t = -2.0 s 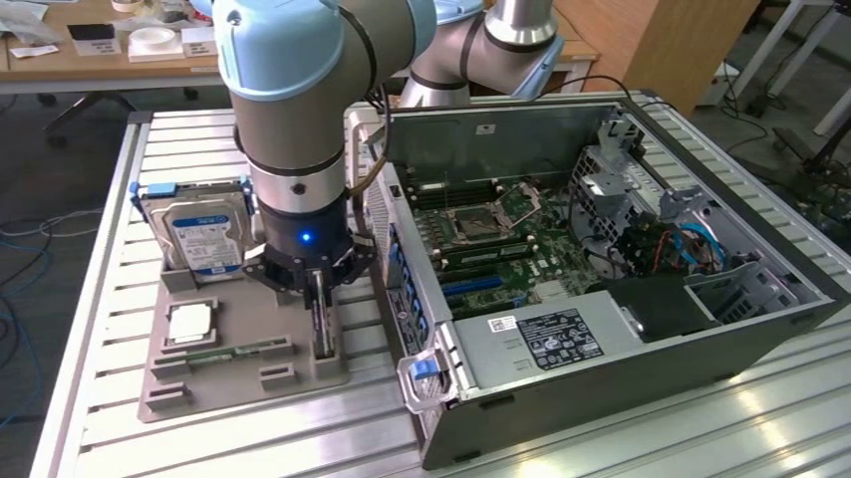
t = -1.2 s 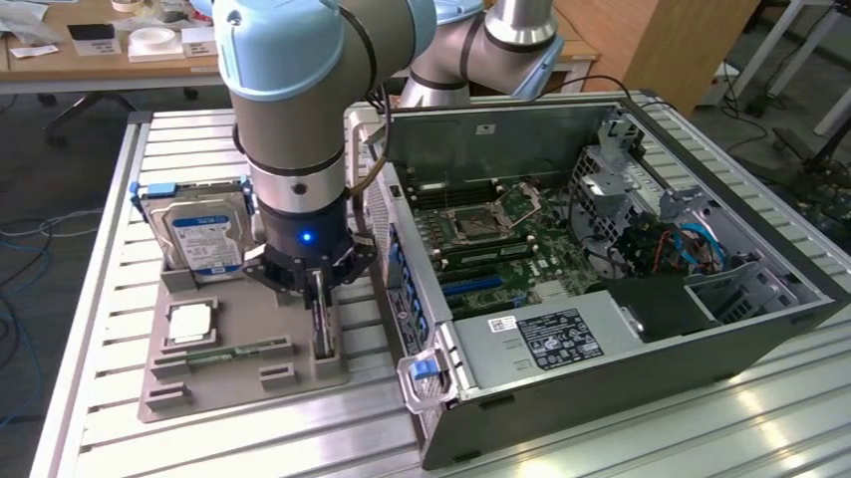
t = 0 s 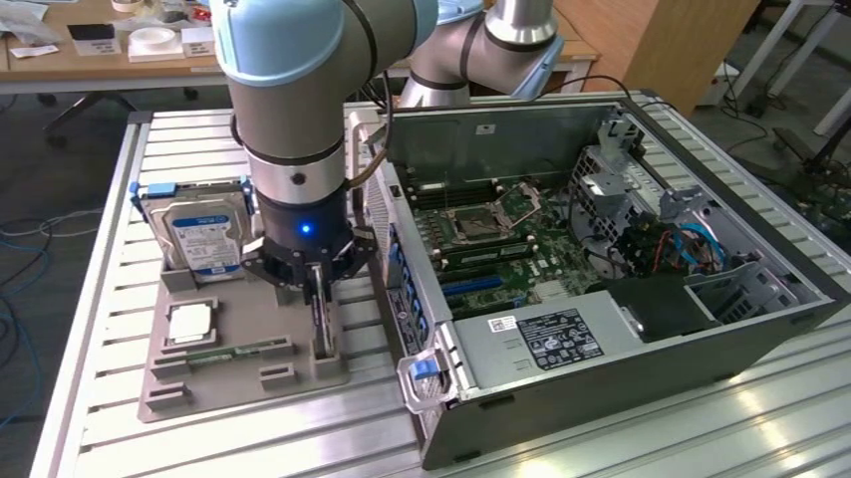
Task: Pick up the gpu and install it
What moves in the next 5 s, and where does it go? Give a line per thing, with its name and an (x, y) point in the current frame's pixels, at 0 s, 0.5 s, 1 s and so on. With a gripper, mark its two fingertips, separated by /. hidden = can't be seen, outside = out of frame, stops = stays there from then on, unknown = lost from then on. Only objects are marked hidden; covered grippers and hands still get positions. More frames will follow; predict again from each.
graphics card: (319, 309) (319, 309) (319, 309) (319, 308) (319, 304) (319, 299) (317, 290) (316, 278) (316, 264) (315, 250) (314, 236)
gripper: (327, 296)/(311, 298) (326, 296)/(311, 298) (326, 296)/(311, 298) (326, 294)/(311, 297) (326, 291)/(311, 294) (325, 285)/(310, 287) (324, 277)/(308, 279) (324, 269)/(307, 271) (323, 259)/(306, 261) (322, 248)/(305, 250) (322, 228)/(304, 230)

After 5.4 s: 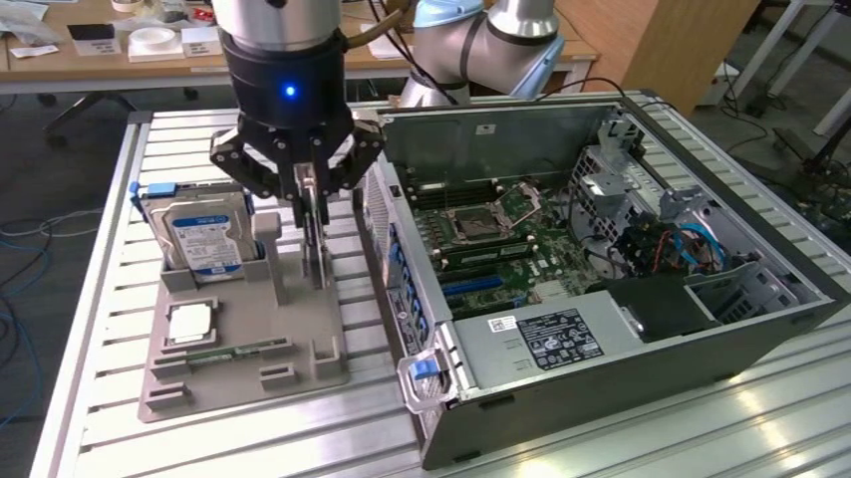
graphics card: (314, 224) (313, 212) (312, 198) (312, 182) (312, 170) (312, 163) (312, 162) (317, 161) (323, 160) (330, 159) (341, 159)
gripper: (322, 219)/(303, 222) (322, 207)/(303, 209) (322, 194)/(302, 196) (322, 181)/(302, 183) (322, 170)/(302, 172) (322, 163)/(301, 166) (322, 163)/(301, 165) (325, 163)/(304, 165) (332, 162)/(312, 164) (337, 161)/(317, 164) (346, 160)/(326, 163)

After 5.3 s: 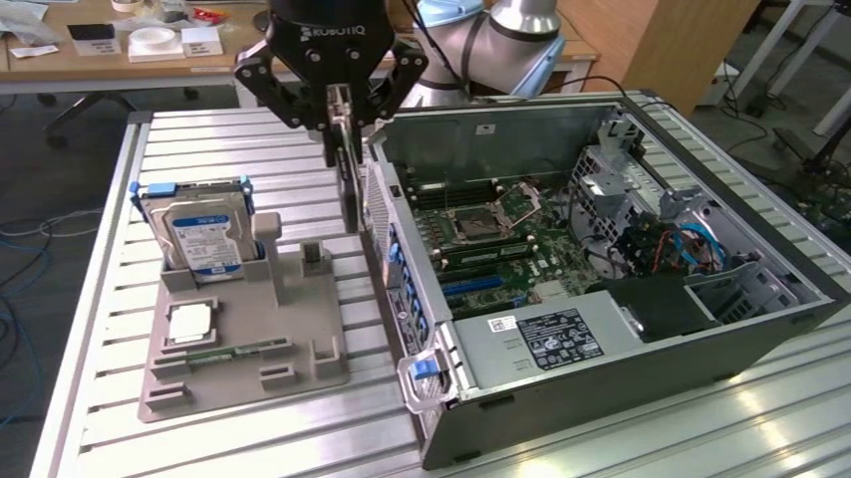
graphics card: (347, 158) (368, 156) (388, 154) (409, 152) (431, 151) (454, 149) (477, 146) (497, 144) (517, 141) (539, 139) (555, 137)
gripper: (354, 159)/(334, 161) (369, 157)/(349, 159) (386, 155)/(367, 157) (410, 152)/(391, 154) (433, 149)/(415, 151) (455, 146)/(438, 148) (477, 143)/(460, 145) (498, 141)/(481, 143) (518, 139)/(502, 140) (538, 137)/(522, 138) (556, 135)/(542, 137)

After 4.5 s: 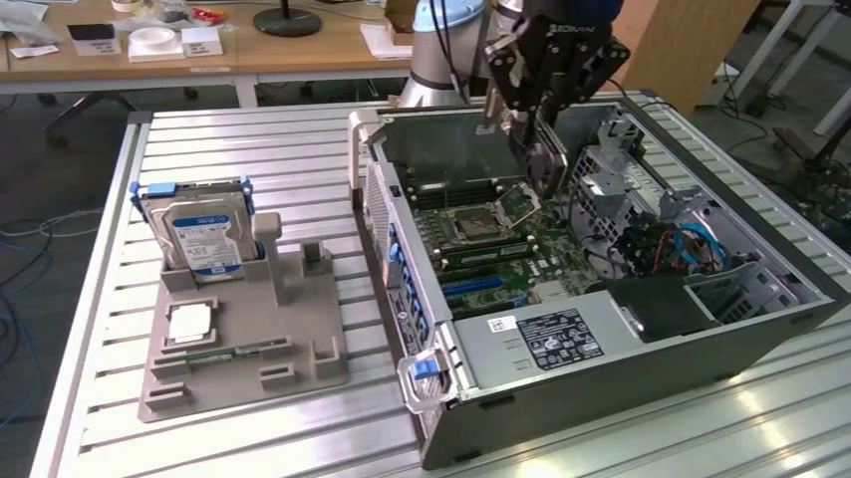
graphics card: (539, 139) (555, 137) (572, 135) (589, 132) (603, 129) (615, 128) (621, 127) (625, 127) stops
gripper: (538, 137)/(522, 138) (556, 135)/(542, 137) (575, 134)/(560, 135) (592, 132)/(578, 134) (609, 131)/(595, 133) (619, 130)/(606, 131) (620, 130)/(607, 131) (630, 129)/(617, 130) stops

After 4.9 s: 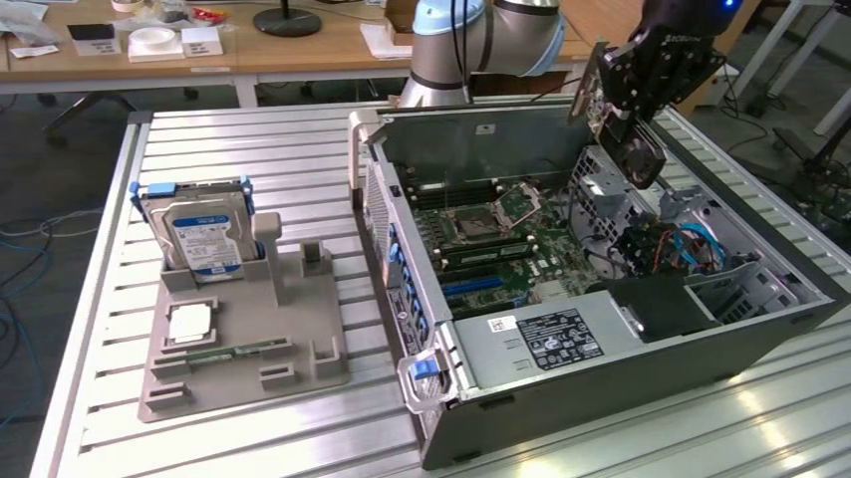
graphics card: (628, 129) (628, 129) (627, 129) (626, 129) (624, 129) (621, 129) (618, 129) (614, 129) (611, 129) (607, 129) (604, 130)

